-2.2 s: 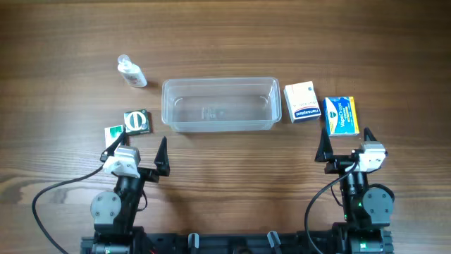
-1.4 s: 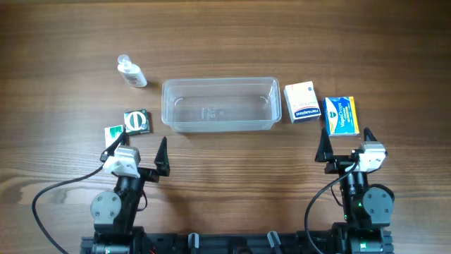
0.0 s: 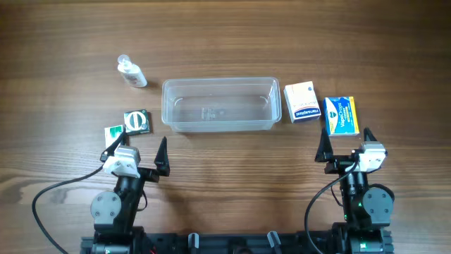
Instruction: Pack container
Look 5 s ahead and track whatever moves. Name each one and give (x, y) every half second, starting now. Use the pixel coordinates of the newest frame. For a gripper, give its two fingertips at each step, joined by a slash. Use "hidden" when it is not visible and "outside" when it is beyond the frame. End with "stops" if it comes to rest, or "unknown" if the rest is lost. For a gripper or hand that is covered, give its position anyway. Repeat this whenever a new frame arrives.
right gripper: (324, 128)/(366, 128) (324, 128)/(366, 128) (324, 128)/(366, 128) (324, 128)/(366, 128) (324, 128)/(366, 128) (324, 128)/(366, 128) (324, 128)/(366, 128) (322, 119)/(364, 119) (319, 107)/(361, 107) (296, 102)/(333, 99) (289, 102)/(323, 98)

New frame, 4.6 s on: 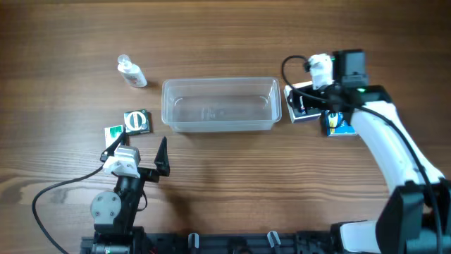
white and navy plaster box: (302, 102) (302, 102) (304, 99) (306, 88) (289, 79) (270, 92) (257, 102) (254, 106) stops
right gripper: (291, 101)/(327, 97) (289, 102)/(321, 99) (288, 102)/(319, 97) (289, 90)/(322, 87) (272, 81)/(307, 79) (254, 92)/(287, 91) (241, 100)/(274, 99) (244, 94)/(278, 93) (287, 81)/(322, 84) (340, 90)/(373, 95) (323, 113)/(359, 113)

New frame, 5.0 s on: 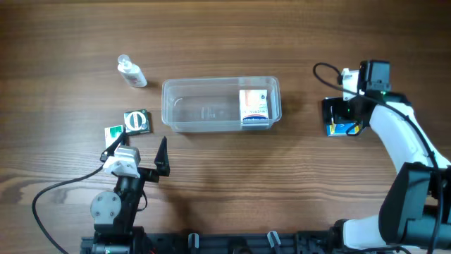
blue and yellow VapoDrops box: (341, 116) (341, 117) (342, 118) (330, 85) (262, 89) (222, 94) (224, 100) (225, 105) stops
right gripper: (323, 113)/(359, 113) (325, 114)/(358, 114) (326, 115)/(357, 114) (312, 83)/(348, 83) (246, 89)/(279, 86) (207, 95)/(238, 90) (209, 100)/(239, 96) stops

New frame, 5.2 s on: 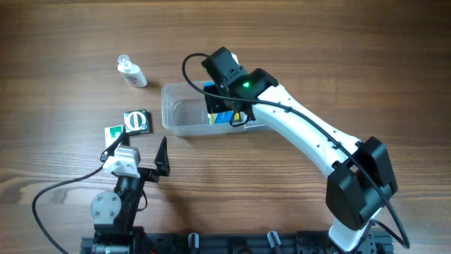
blue and yellow VapoDrops box: (223, 103) (227, 118) stops
right gripper: (208, 102)/(239, 97) (209, 114)/(241, 109) (206, 109)/(239, 103) (199, 117)/(221, 111) (202, 122)/(214, 119) stops

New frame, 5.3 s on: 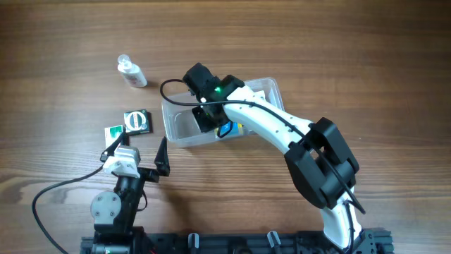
blue and yellow VapoDrops box: (227, 117) (227, 117) (227, 117) (228, 117) (230, 117) (230, 117) hidden hidden (226, 104) stops
clear plastic container: (223, 113) (223, 113) (223, 113) (223, 113) (223, 113) (223, 113) (223, 113) (222, 110) (220, 101) (218, 97) (218, 97)
right gripper: (202, 121)/(211, 119) (202, 122)/(211, 119) (199, 122)/(208, 119) (195, 111)/(204, 109) (191, 101)/(200, 98) (200, 121)/(209, 117) (195, 145)/(203, 141) (191, 131)/(199, 127) (195, 98)/(204, 97) (264, 46)/(279, 47) (310, 38)/(324, 42)

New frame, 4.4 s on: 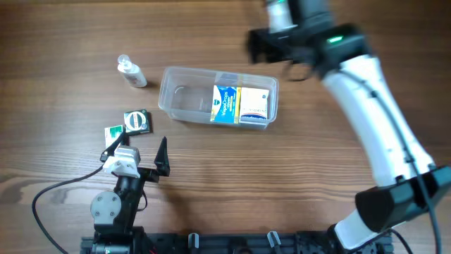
left gripper: (125, 131)/(165, 136) (125, 131)/(165, 136) (125, 131)/(165, 136) (115, 125)/(159, 129) (61, 89)/(117, 84) (96, 78)/(133, 63) (106, 75)/(133, 54) (118, 77)/(143, 59) (121, 79)/(142, 64) (124, 77)/(140, 66) (126, 77)/(138, 68)
right gripper: (252, 48)/(266, 48) (298, 40)/(312, 43) (328, 35)/(342, 40) stops

